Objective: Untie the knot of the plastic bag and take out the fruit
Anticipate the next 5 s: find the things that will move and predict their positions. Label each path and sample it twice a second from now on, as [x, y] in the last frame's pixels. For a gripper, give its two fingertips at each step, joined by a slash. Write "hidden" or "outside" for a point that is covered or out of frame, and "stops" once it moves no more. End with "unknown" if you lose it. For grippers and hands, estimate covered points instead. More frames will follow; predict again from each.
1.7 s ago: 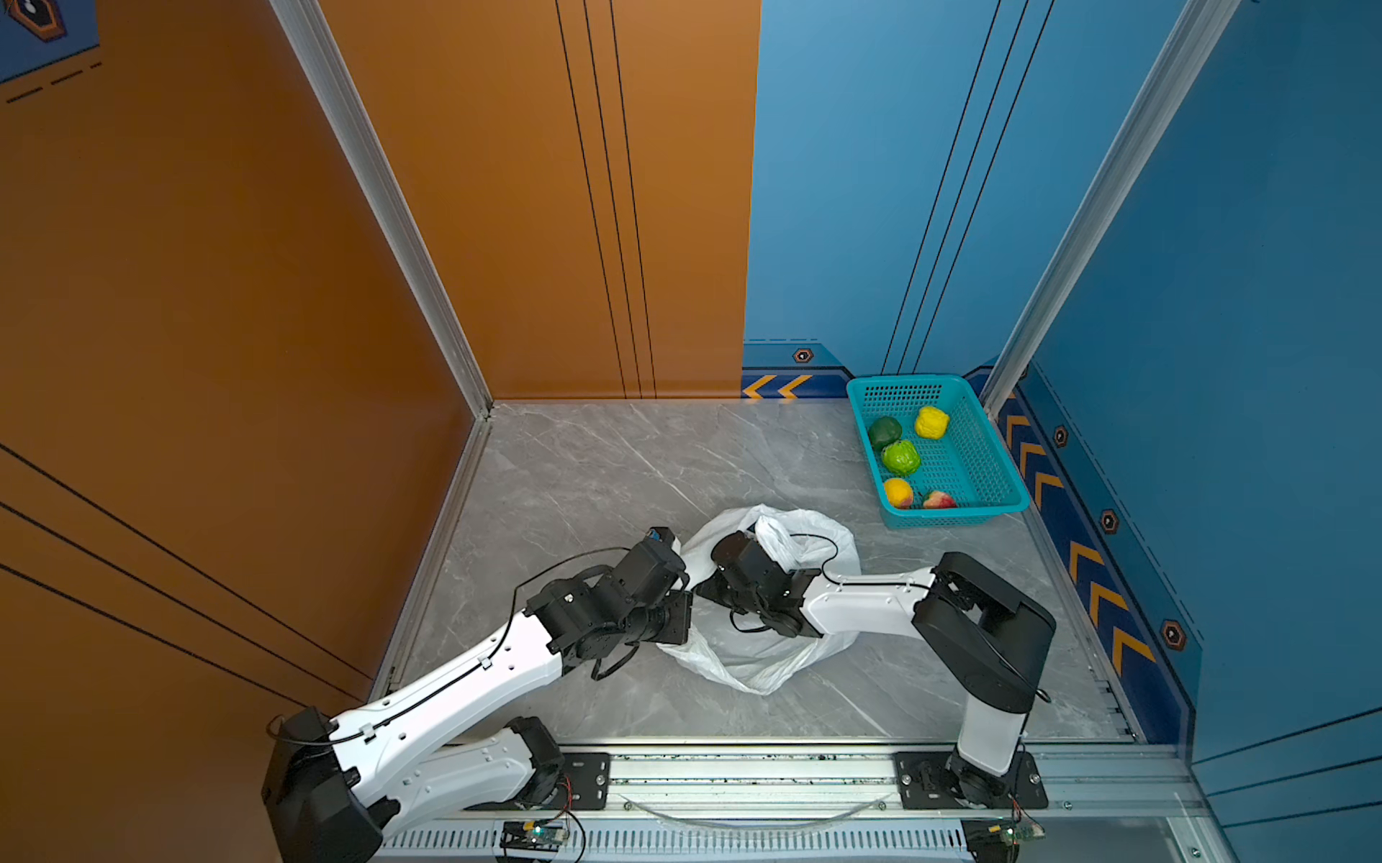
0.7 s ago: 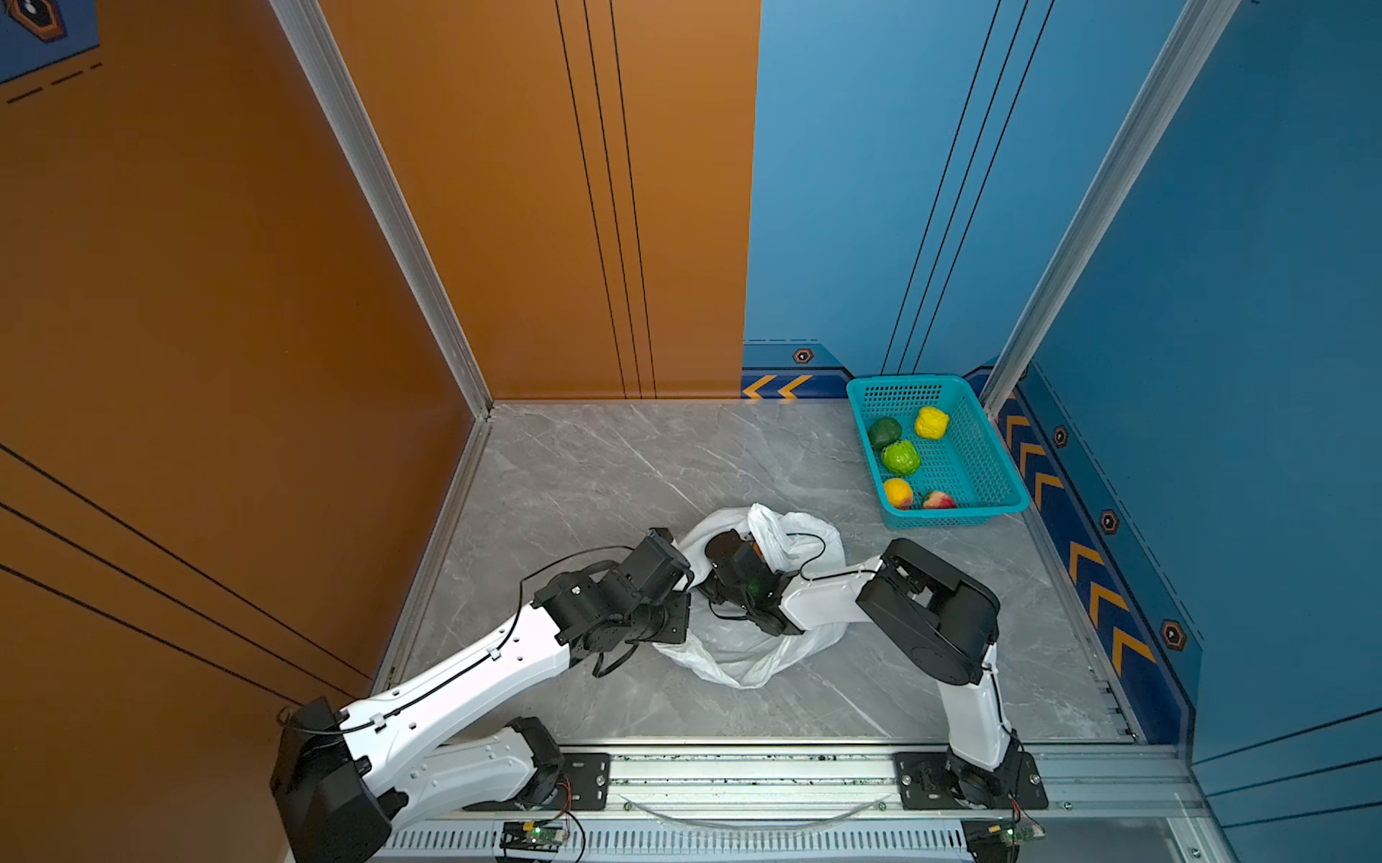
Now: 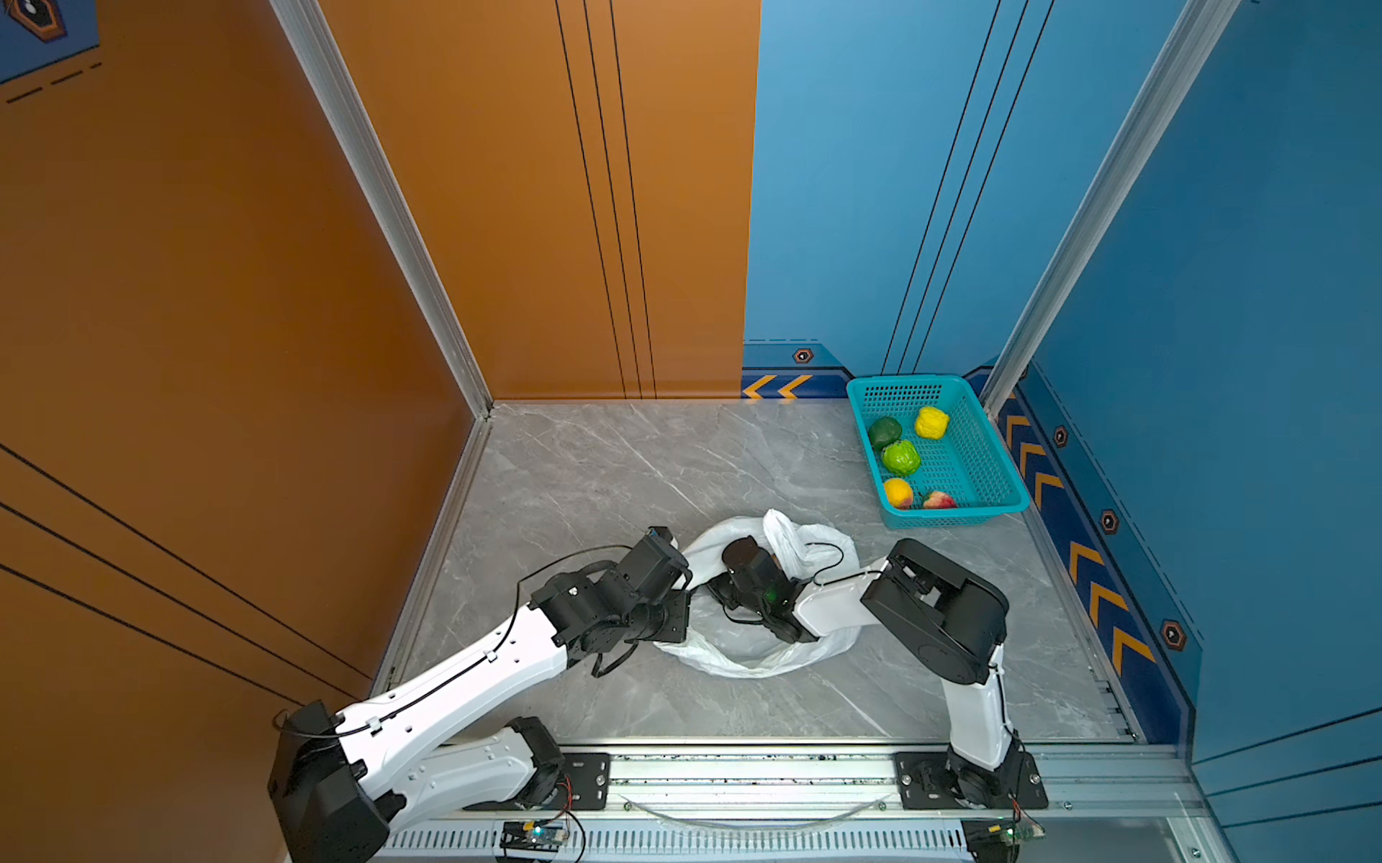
white plastic bag: [760, 595] [765, 594] [770, 594] [771, 591] [773, 589] [774, 590] [778, 592] [783, 593] stops
dark avocado: hidden hidden [741, 617] [754, 606] [799, 530] [883, 480] [925, 459] [935, 467] stops
robot's left gripper: [678, 613]/[679, 613] [680, 602]/[681, 602] [679, 589]/[680, 589] [682, 587]/[683, 587] stops
robot's right gripper: [689, 555]/[701, 568] [711, 571]/[727, 583] [730, 595]/[751, 601] [745, 579]/[767, 583] [786, 503]/[807, 510] [900, 438]/[920, 451] [937, 436]/[955, 449] [932, 439]/[959, 455] [913, 438]/[950, 455] [860, 433]/[905, 443] [783, 546]/[831, 542]

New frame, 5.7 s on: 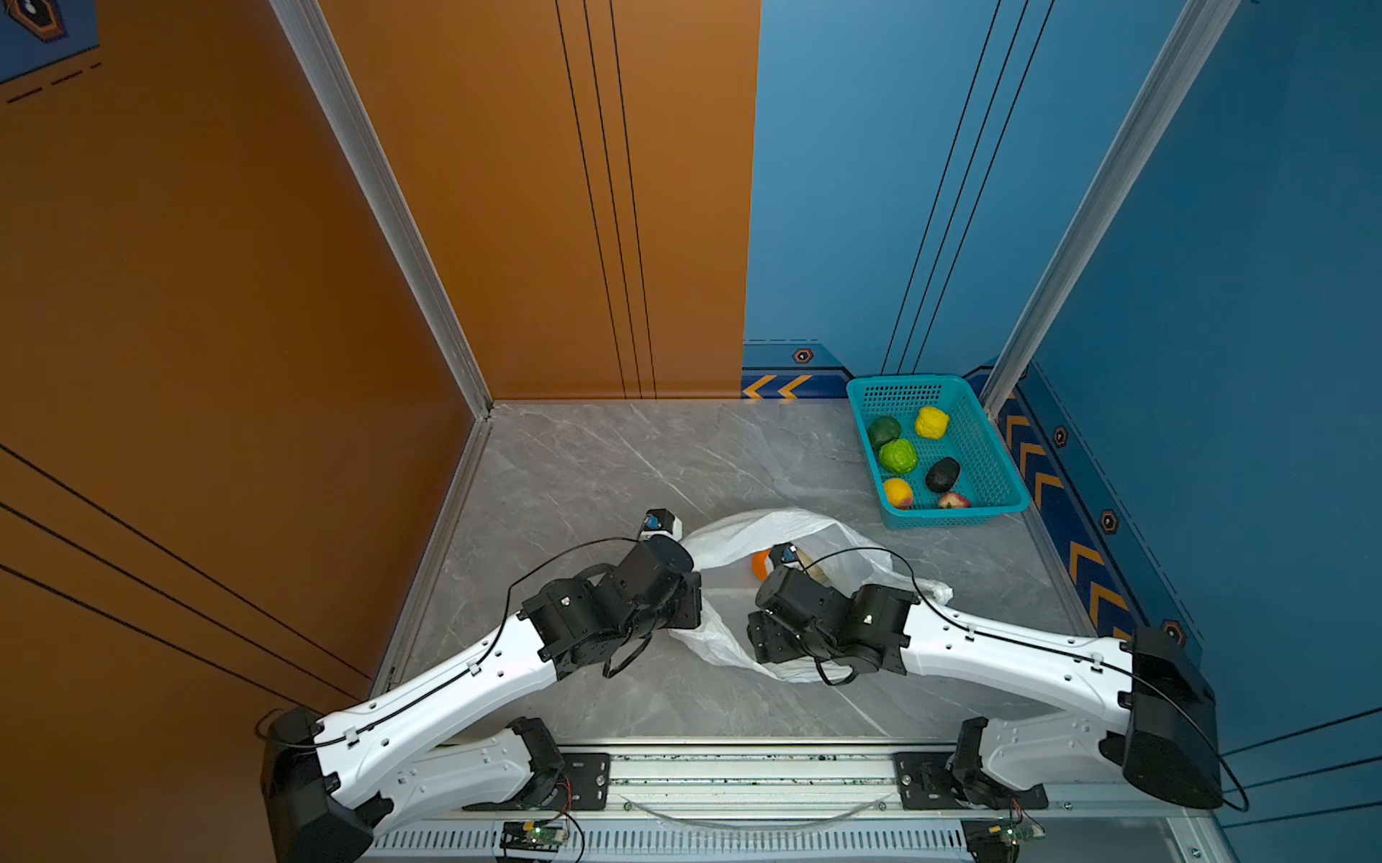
orange: [764, 565] hidden hidden hidden hidden hidden [733, 586] [758, 570] [812, 507] [897, 466] [921, 465]
robot's left gripper: [695, 589]/[696, 589] [705, 601]/[707, 601] [712, 607]/[713, 607] [717, 612]/[718, 613] [719, 620]/[720, 620] [716, 618]/[717, 618] [704, 602]/[705, 602] [699, 596]/[700, 596] stops
robot's right gripper: [750, 632]/[795, 622] [745, 597]/[788, 597] [744, 561]/[784, 572] [735, 555]/[774, 566] [742, 549]/[761, 555] [731, 559]/[751, 564] [722, 585]/[744, 587] [745, 581]/[769, 583] [797, 511]/[818, 517] [894, 457]/[913, 470] [916, 461]/[933, 473]

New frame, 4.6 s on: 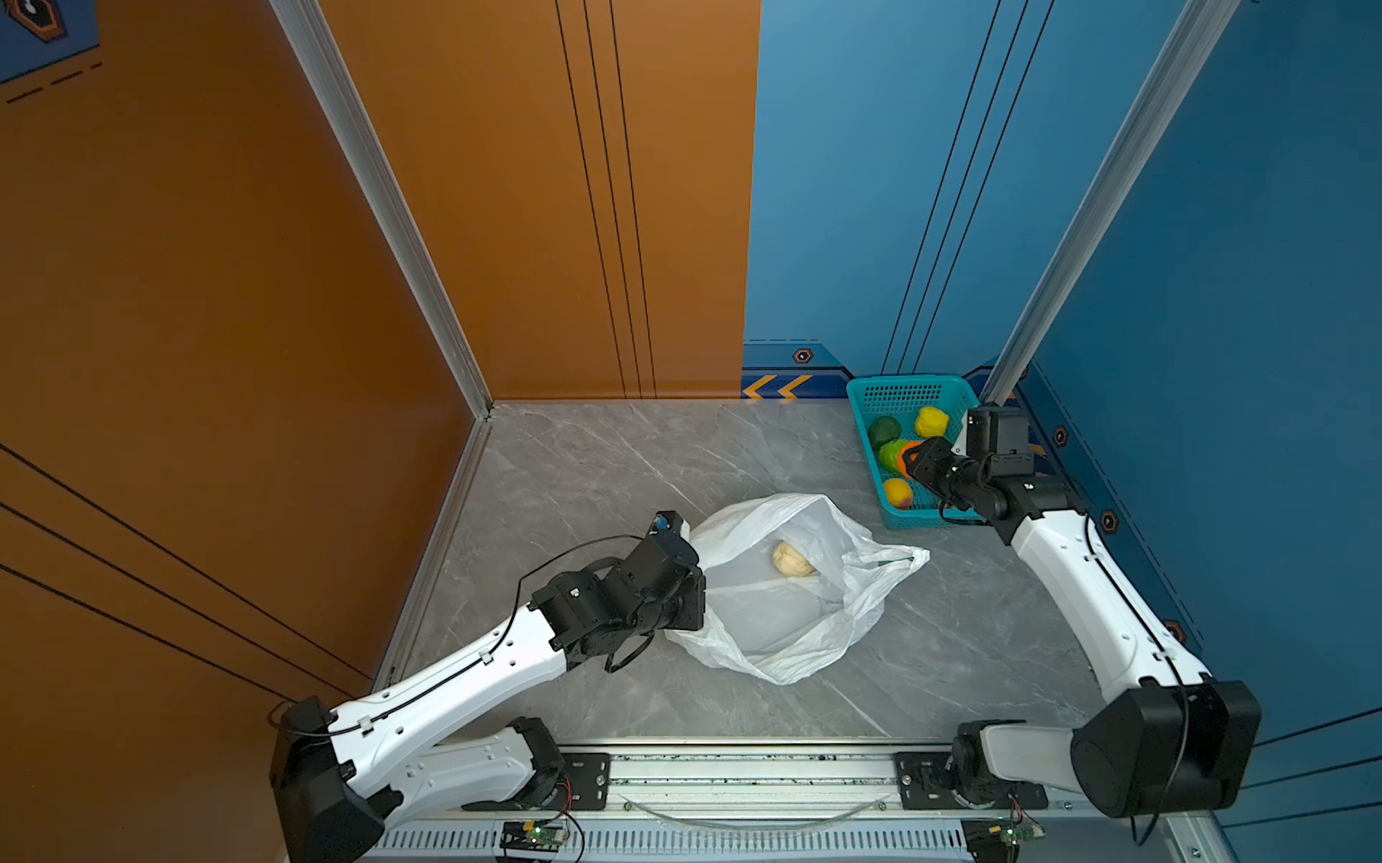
orange: [916, 460] [922, 466] [922, 478] [922, 490] [922, 490] hidden [922, 490] stops
robot's left gripper: [697, 594]/[698, 594] [694, 592]/[695, 592] [693, 592]/[694, 592] [692, 591]/[693, 591] [692, 590]/[693, 590] [692, 590]/[693, 590] [693, 591]/[694, 591] [697, 595]/[698, 595] [713, 605]/[714, 605] [720, 611]/[721, 611] [733, 621]/[734, 622]
robot's right gripper: [906, 455]/[924, 469] [916, 461]/[934, 473] [916, 460]/[947, 480] [907, 448]/[943, 469] [863, 465]/[910, 478] [787, 557]/[838, 552] [757, 617]/[804, 605] [755, 598]/[799, 599] [766, 565]/[811, 576] [769, 548]/[812, 564] [773, 544]/[806, 559]

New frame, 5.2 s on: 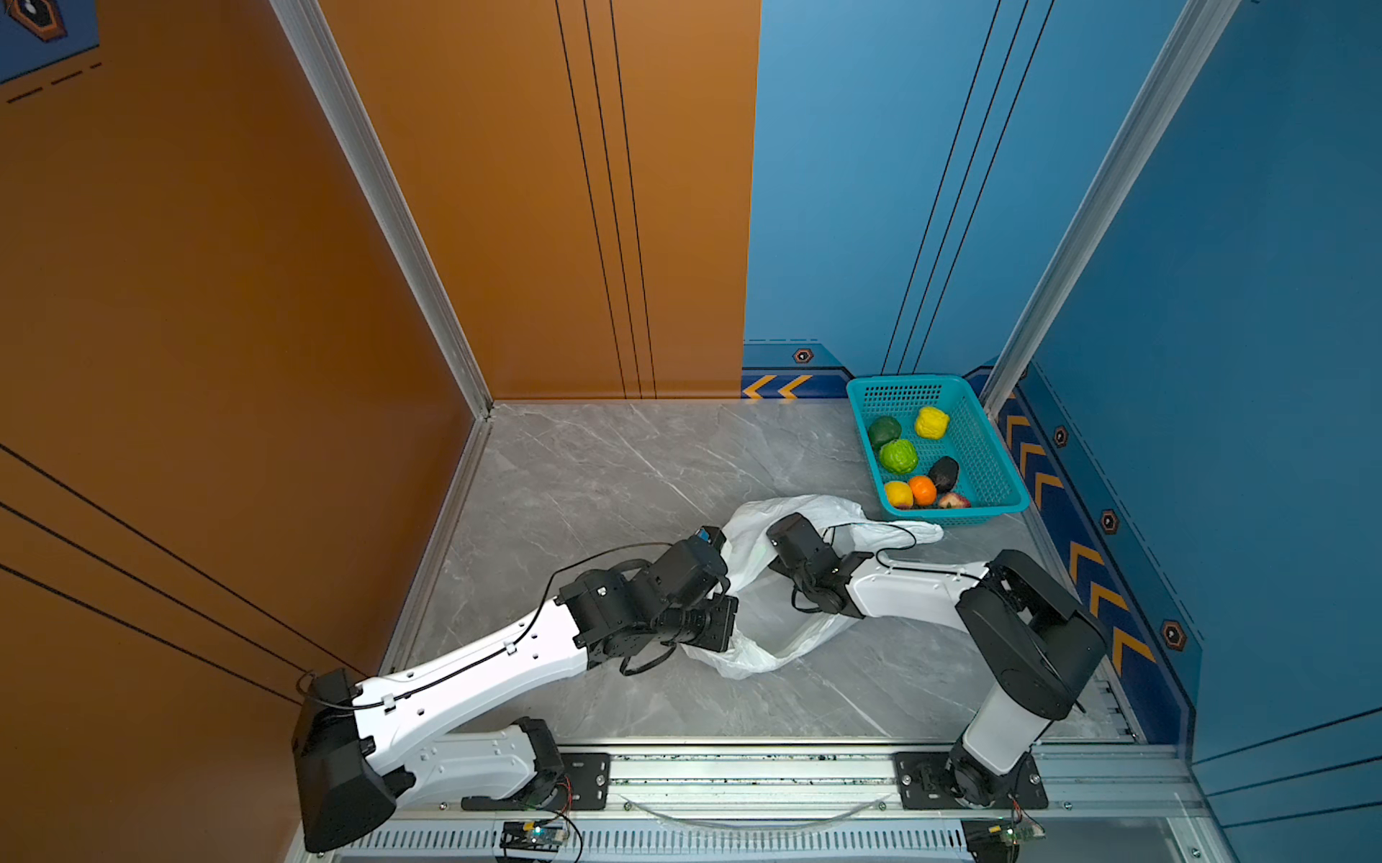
white plastic bag: [799, 580] [801, 583] [803, 585] [800, 584] [797, 583] [794, 578] [792, 570] [792, 571] [791, 572] [782, 566] [764, 534]
pale beige fruit: hidden hidden hidden hidden hidden [848, 495] [918, 452] [928, 447] [929, 451] [922, 447] [919, 438]
robot's left gripper: [732, 621]/[734, 622] [730, 619]/[732, 620] [718, 610]/[719, 611] [709, 600]/[710, 600] [706, 599]/[707, 599] [704, 600]/[706, 600] [697, 599]/[698, 599] [693, 599]/[695, 599] [689, 599]/[690, 599] [684, 594]/[685, 594] [667, 556]/[668, 556]
robot's right gripper: [780, 542]/[802, 554] [764, 549]/[788, 559] [751, 561]/[775, 570] [756, 592]/[783, 597] [773, 558]/[800, 564] [846, 479]/[871, 493] [923, 442]/[944, 461] [930, 441]/[949, 459] [931, 435]/[958, 458] [917, 432]/[951, 457] [910, 463]/[949, 489]

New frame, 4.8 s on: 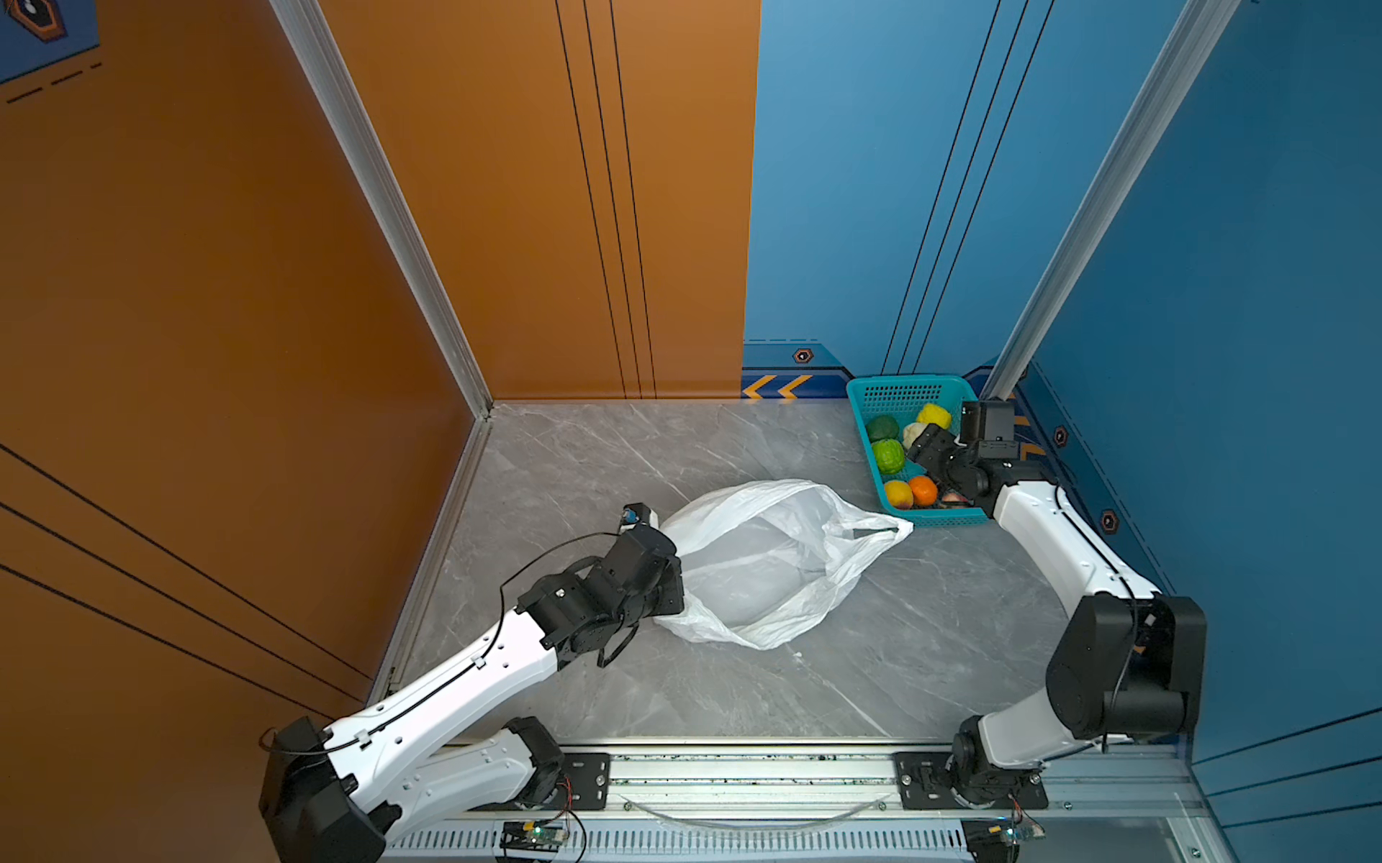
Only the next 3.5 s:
white plastic bag: [773, 561] [751, 494] [758, 462] stops
robot's left gripper: [671, 577]/[672, 577] [673, 521]/[674, 521] [680, 493]/[696, 490] [656, 498]/[708, 499] [586, 527]/[642, 529] [545, 523]/[600, 521] stops
robot's right gripper: [916, 443]/[953, 468] [896, 492]/[938, 518] [881, 518]/[925, 544] [878, 518]/[930, 542] [902, 508]/[957, 523] [897, 519]/[952, 524] stops

